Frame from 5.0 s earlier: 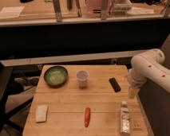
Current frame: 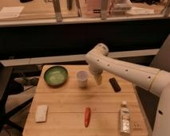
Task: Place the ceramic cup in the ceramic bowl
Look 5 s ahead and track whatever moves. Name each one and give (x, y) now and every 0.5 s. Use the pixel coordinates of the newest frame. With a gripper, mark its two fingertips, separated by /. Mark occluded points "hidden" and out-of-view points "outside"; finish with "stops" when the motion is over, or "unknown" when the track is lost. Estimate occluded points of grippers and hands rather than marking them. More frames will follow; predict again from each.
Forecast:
translucent white cup: (83, 79) (81, 78) (80, 78) (79, 77) (78, 76) (77, 76) (76, 75) (75, 74) (73, 74) (72, 73) (71, 73)
robot's right gripper: (100, 84)/(90, 70) (98, 84)/(88, 71) (97, 84)/(87, 72) (96, 84)/(85, 72) (95, 84)/(84, 73) (95, 85)/(84, 74) (92, 83)/(83, 74) (86, 77)/(84, 75) (82, 75)/(81, 74) (79, 73)/(78, 72) (76, 72)/(75, 71)

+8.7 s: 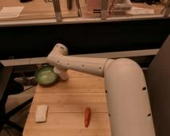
translucent white cup: (61, 73) (60, 72) (60, 72) (56, 67) (48, 64) (43, 63) (44, 64) (44, 65) stops
robot's right gripper: (66, 72)/(64, 71) (66, 73)/(62, 70) (66, 72)/(62, 70) (63, 63)/(63, 62) (56, 59)/(55, 58) (49, 61)/(48, 61) (50, 64)/(49, 63) (51, 65)/(50, 64) (51, 65)/(50, 64) stops

